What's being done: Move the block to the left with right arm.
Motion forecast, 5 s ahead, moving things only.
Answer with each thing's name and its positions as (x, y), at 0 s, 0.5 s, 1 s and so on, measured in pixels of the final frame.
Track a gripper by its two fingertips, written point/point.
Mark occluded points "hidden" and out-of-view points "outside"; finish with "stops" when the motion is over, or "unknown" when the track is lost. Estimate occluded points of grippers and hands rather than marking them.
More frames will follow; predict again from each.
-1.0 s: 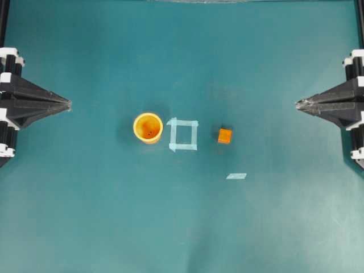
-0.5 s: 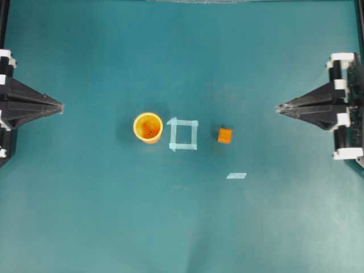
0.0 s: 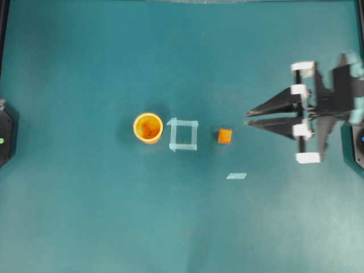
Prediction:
orange block: (225, 136) (225, 136) (223, 135) (221, 134) (215, 131) (189, 119) (163, 107) (125, 100) (69, 100) (57, 111) (49, 119)
right gripper: (246, 114)/(246, 123) (219, 129)/(219, 144) (220, 127)/(219, 143) (221, 126)/(219, 142) (218, 122)/(215, 139) (192, 110)/(189, 128) (166, 98)/(163, 116) (128, 91)/(124, 109) (71, 91)/(67, 110) (59, 102)/(56, 121) (52, 109)/(49, 128)

